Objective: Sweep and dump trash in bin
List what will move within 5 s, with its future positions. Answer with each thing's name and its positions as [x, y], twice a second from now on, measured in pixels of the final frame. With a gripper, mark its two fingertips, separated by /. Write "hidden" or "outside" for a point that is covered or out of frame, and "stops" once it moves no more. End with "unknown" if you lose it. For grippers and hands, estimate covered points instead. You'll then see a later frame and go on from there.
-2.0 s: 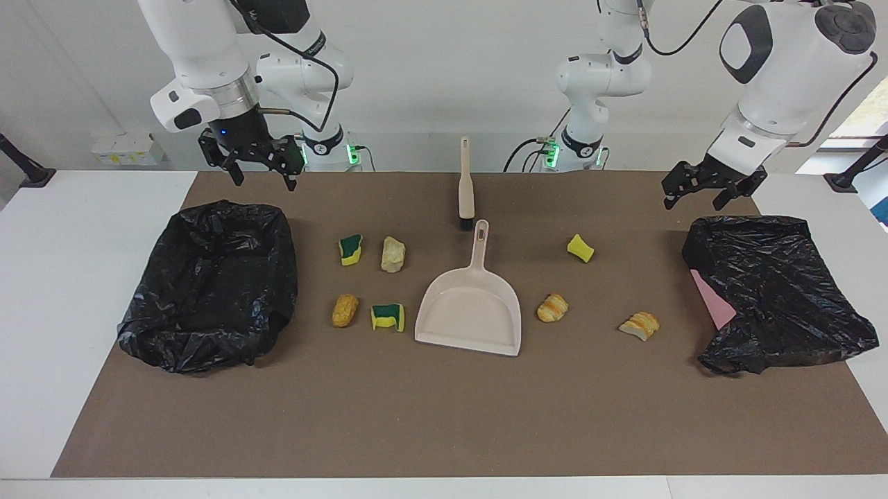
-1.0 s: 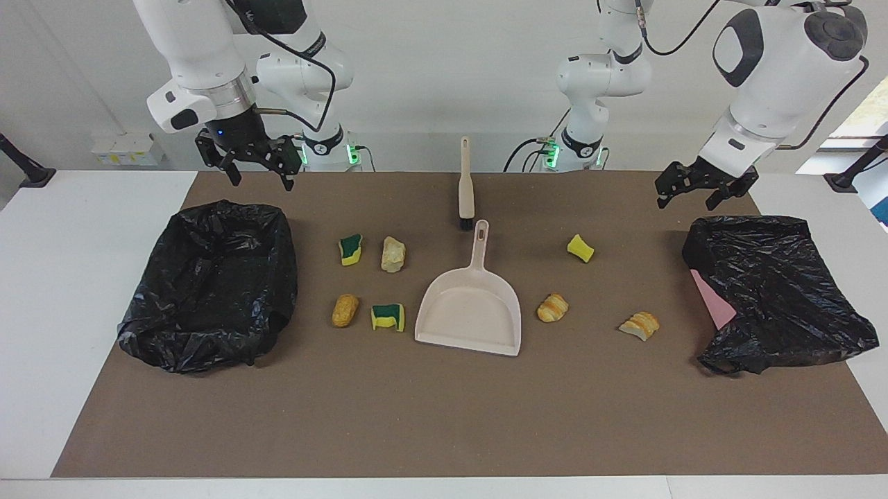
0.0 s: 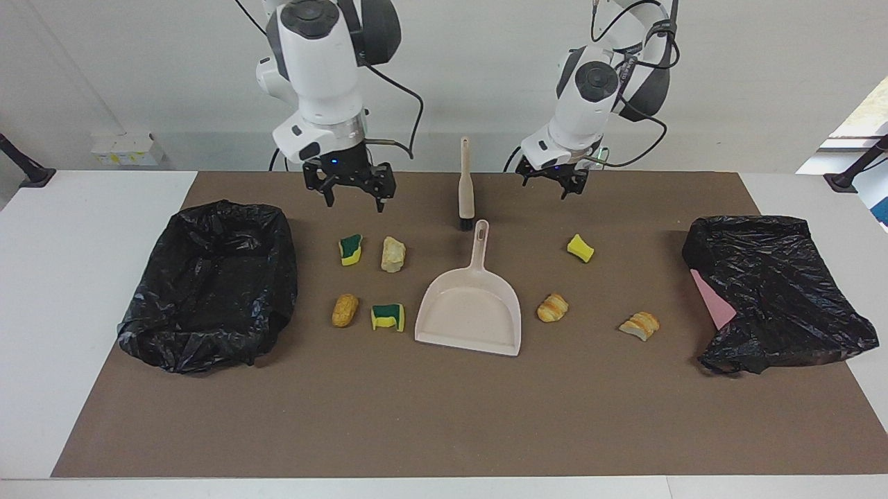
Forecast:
beige hand brush: [466, 186] hidden hidden hidden hidden hidden [537, 211] [593, 237] [652, 274] [665, 292] [652, 295]
robot's left gripper: [514, 185]/[548, 196] [470, 176]/[502, 183] [450, 162]/[481, 169] [456, 166]/[479, 170] [465, 170]/[473, 171] [493, 177]/[502, 177] [536, 188]/[546, 188] [586, 218]/[595, 216] [630, 252]/[639, 250] [642, 271]/[651, 270] [596, 271]/[606, 271]
robot's right gripper: [363, 211]/[407, 216] [431, 243]/[470, 249] [455, 244]/[492, 249] [465, 248]/[496, 252] [471, 250]/[492, 253] [471, 254]/[483, 255] [443, 251]/[456, 249] [410, 269]/[419, 261] [396, 282]/[401, 272] stops

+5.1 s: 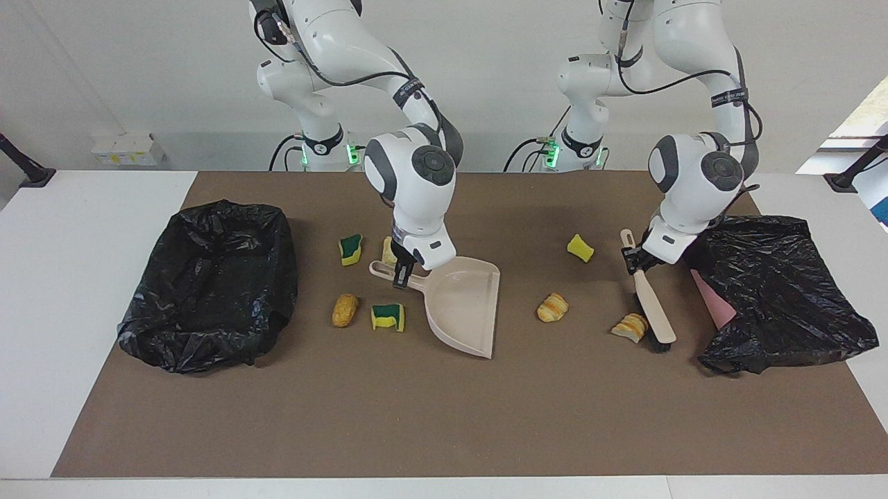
beige hand brush: [649, 295] [529, 278] [491, 259] [555, 237] [592, 222] [589, 219] [559, 238] [517, 248] [479, 241] [508, 249] [518, 245]
yellow sponge piece: [580, 248] [580, 248] [580, 248] [580, 248] [580, 248] [575, 251] [551, 263] [504, 277] [464, 272] [485, 276] [495, 271]
small croissant piece: [552, 308] [505, 291] [468, 282] [466, 281] [468, 279] [467, 275] [466, 274] [462, 276] [443, 284] stops
larger croissant piece: [630, 327] [507, 318] [484, 313] [478, 308] [479, 303] [480, 300] [480, 298] [478, 298] [470, 299] stops
robot's left gripper: [585, 269]/[594, 269] [517, 250]/[526, 251] [484, 231]/[493, 233] [544, 207]/[553, 207] [579, 197]/[587, 195] [570, 200]/[578, 197] [547, 221]/[555, 220] [501, 227]/[509, 227] [465, 217]/[474, 218] [498, 227]/[507, 227] [504, 221]/[513, 220]

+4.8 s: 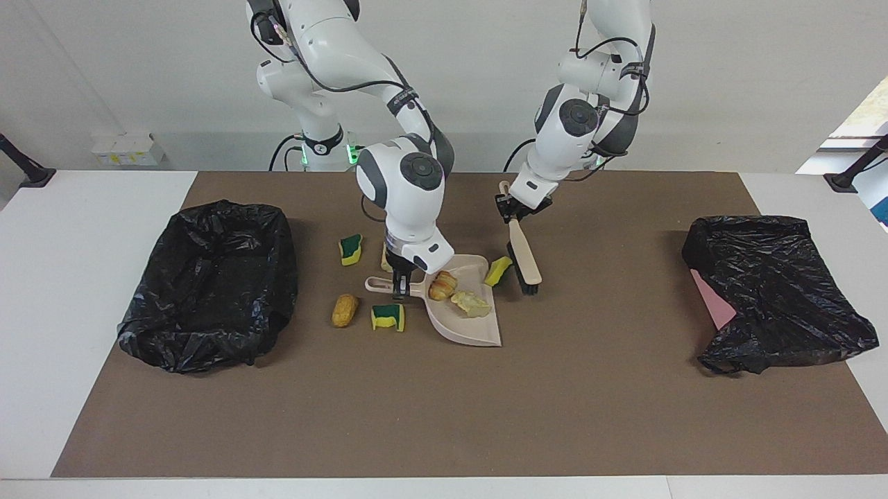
beige dustpan: [454, 297] [454, 298] [454, 298] [454, 298] [454, 298] [449, 300] [405, 307] [336, 297] [250, 275] [183, 267] [162, 279]
beige hand brush: [522, 245] [512, 245] [485, 239] [481, 230] [488, 220] [486, 208] stops
yellow sponge piece: [497, 270] [493, 273] [468, 268] [466, 270] [473, 271] [475, 274] [437, 278] [379, 268] [302, 250] [239, 248] [222, 270]
small croissant piece: [443, 286] [441, 287] [441, 287] [441, 287] [441, 287] [438, 288] [397, 293] [332, 282] [251, 256] [189, 244] [175, 256]
larger croissant piece: [470, 304] [469, 304] [469, 304] [469, 304] [469, 304] [467, 306] [426, 313] [357, 302] [265, 282] [191, 275] [176, 287]
robot's left gripper: [506, 222]/[515, 221] [494, 223]/[502, 222] [465, 216]/[474, 216] [462, 215]/[470, 214] [473, 200]/[481, 199] [471, 187]/[479, 186] [469, 194]/[479, 193] [476, 214]/[505, 210] [507, 237]/[539, 232] [564, 257]/[599, 253] [631, 247]/[672, 248]
robot's right gripper: [398, 298]/[397, 287] [396, 298]/[396, 287] [396, 298]/[396, 287] [396, 298]/[396, 287] [396, 298]/[396, 287] [394, 299]/[394, 288] [345, 306]/[346, 295] [265, 290]/[270, 277] [172, 250]/[181, 238] [108, 229]/[121, 218] [97, 229]/[112, 220]

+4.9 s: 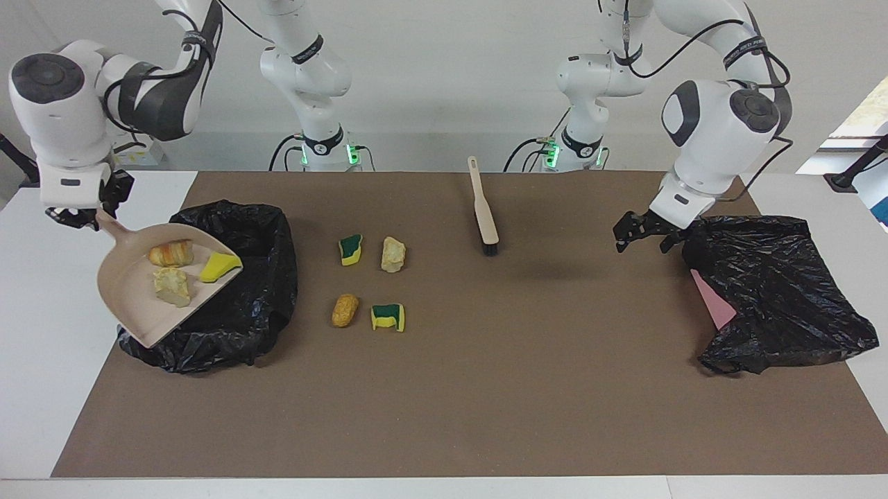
beige dustpan: [161, 279] [172, 284] [174, 281] [166, 279] [149, 273] [136, 256] [168, 264] [242, 290] [336, 314] [434, 336] [483, 342]
yellow sponge piece: [219, 266] [244, 299] [247, 298] [243, 295] [241, 292] [244, 292] [244, 292] hidden hidden [244, 292] [244, 292]
small croissant piece: [171, 254] [206, 273] [222, 278] [218, 280] [213, 284] [211, 297] [211, 298] hidden hidden [211, 298] [211, 298]
larger croissant piece: [172, 286] [205, 301] [232, 313] [235, 313] [238, 312] [239, 311] [239, 310] hidden hidden [239, 310] [239, 310]
robot's left gripper: [625, 249]/[665, 249] [660, 221]/[706, 222] [673, 210]/[720, 210] [677, 205]/[726, 207] [687, 211]/[736, 212] stops
robot's right gripper: [95, 227]/[110, 218] [113, 227]/[128, 219] [117, 221]/[133, 213] [106, 218]/[121, 210] [85, 210]/[101, 202] [64, 191]/[81, 183] [92, 195]/[109, 187] [186, 219]/[202, 214] [328, 256]/[343, 254] [422, 269]/[436, 269] [476, 280]/[489, 280]

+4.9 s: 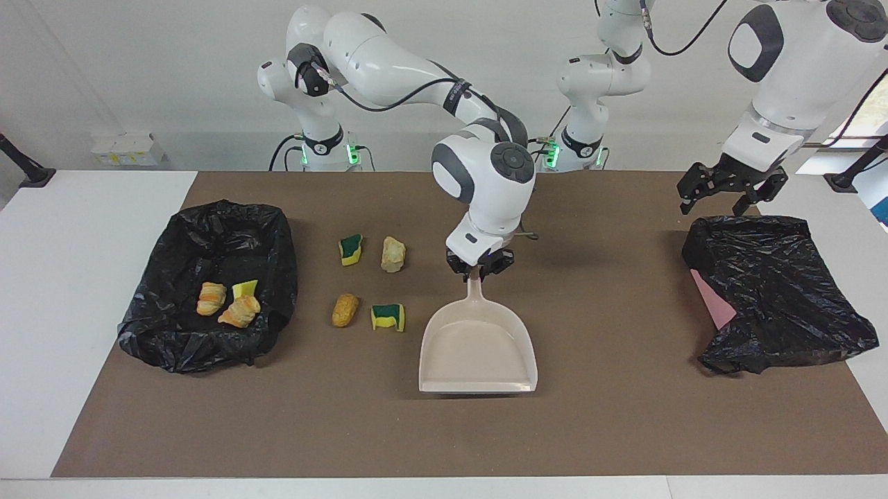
beige dustpan: [477, 342] [501, 340] stops
beige hand brush: hidden [483, 209] hidden [483, 209] [483, 209] [483, 209] [483, 209] [482, 209] [476, 205] [435, 200] [373, 203]
robot's left gripper: [688, 211]/[736, 212] [688, 211]/[736, 212] [688, 211]/[736, 212] [688, 211]/[736, 212] [688, 211]/[736, 212] [688, 211]/[736, 212] [688, 211]/[736, 212] [688, 211]/[736, 212] [688, 211]/[736, 212] [695, 210]/[743, 211] [601, 247]/[647, 252]
robot's right gripper: [467, 279]/[480, 279] [487, 280]/[500, 280] [485, 280]/[504, 279] [478, 262]/[513, 262] [479, 207]/[516, 207] [468, 182]/[501, 180] [463, 171]/[490, 169] [466, 177]/[482, 176] [472, 176]/[480, 176] [447, 165]/[457, 166] [397, 164]/[406, 169]

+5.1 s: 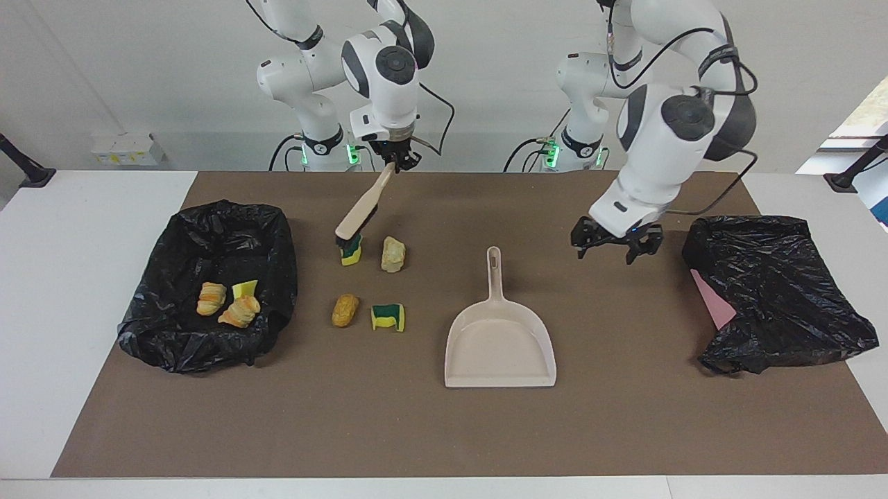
beige dustpan: [499, 338] [499, 338] [499, 338] [503, 341] [516, 346] [532, 337] [545, 321] [526, 299] [508, 288] stops
beige hand brush: [362, 205] [342, 213] [360, 226] [374, 242] [378, 256] [381, 257] [387, 246] [400, 254] [430, 263] [465, 251] [479, 245]
small green and yellow sponge: [351, 249] [351, 249] [366, 258] [381, 273] [390, 289] [393, 290] [395, 286] [405, 296] [437, 304] [477, 293] [497, 285]
green and yellow sponge: [387, 317] [387, 317] [387, 317] [387, 317] [387, 318] [386, 318] [376, 303] [383, 309] [412, 317] [447, 308] [468, 306]
pale bread chunk: [393, 254] [393, 254] [395, 254] [402, 259] [409, 265] [409, 266] [412, 266] [420, 271] [450, 277] [487, 271] [502, 265]
robot's left gripper: [581, 257]/[625, 262] [498, 272]/[538, 274] [471, 271]/[509, 273] [484, 280]/[502, 280] [508, 287]/[521, 288] [551, 275]/[564, 280] [597, 280]/[607, 290] [583, 268]/[588, 279] [562, 265]/[567, 275] stops
robot's right gripper: [389, 166]/[398, 171] [369, 179]/[376, 184] [385, 185]/[392, 190] [407, 208]/[415, 213] [410, 220]/[417, 225] [407, 217]/[416, 222] [399, 204]/[408, 207] [404, 215]/[414, 217] [439, 224]/[448, 226] [466, 210]/[476, 211] [473, 202]/[483, 201]

